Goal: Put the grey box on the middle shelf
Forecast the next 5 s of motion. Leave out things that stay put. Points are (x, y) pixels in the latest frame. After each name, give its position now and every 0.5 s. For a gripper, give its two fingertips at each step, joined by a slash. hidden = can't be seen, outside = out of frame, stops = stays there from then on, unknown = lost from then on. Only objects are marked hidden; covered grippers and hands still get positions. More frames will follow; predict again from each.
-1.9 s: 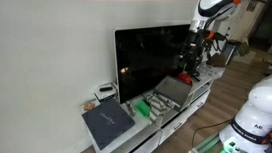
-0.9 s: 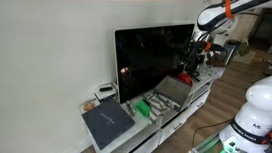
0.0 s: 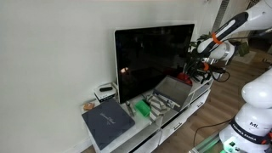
grey box: (173, 93) (173, 93) (173, 93) (173, 93) (173, 93) (173, 93) (173, 93) (173, 93) (174, 93) (176, 94) (182, 94)
gripper: (201, 83)/(189, 80) (201, 88)/(190, 85) (200, 87)/(189, 84) (199, 89)/(188, 86) (197, 92)/(187, 89) (194, 94)/(186, 91) (190, 94)/(187, 93) (190, 93)/(189, 93) (190, 92)/(190, 92) (193, 93)/(193, 93) (200, 94)/(200, 94)

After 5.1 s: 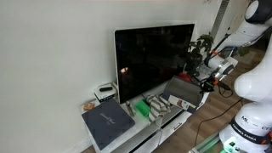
grey box: (183, 94) (190, 95) (201, 93) (211, 94) (215, 102) (210, 105) (203, 109) (197, 112) (195, 113) (193, 113) (190, 116)
gripper: (201, 94)/(201, 94) (209, 96)/(209, 95) (222, 96)/(222, 95) (233, 98)/(232, 98) (236, 106)/(236, 106) (231, 108)/(231, 107) (220, 108)/(220, 108) (215, 111)/(214, 111) (213, 112)/(212, 111) (209, 112)/(209, 112) (209, 113)/(208, 113)

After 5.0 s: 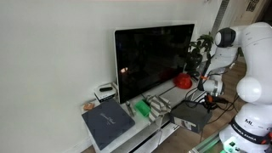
grey box: (190, 116) (189, 116) (190, 116) (190, 117) (190, 117) (188, 115) (185, 113) (179, 112) (174, 111) (172, 111) (172, 111)
gripper: (209, 113)/(208, 113) (207, 113)/(207, 113) (205, 112)/(205, 112) (207, 112)/(207, 112) (210, 112)/(210, 112) (208, 109)/(208, 109) (201, 108)/(201, 108) (193, 108)/(193, 107) (189, 108)/(189, 108) (188, 109)/(187, 108) (188, 108)/(185, 106)

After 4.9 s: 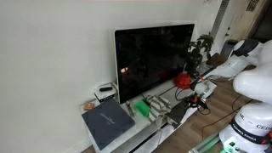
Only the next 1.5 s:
gripper: (188, 108)/(185, 107) (191, 109)/(185, 104) (198, 108)/(190, 103) (205, 100)/(197, 98)

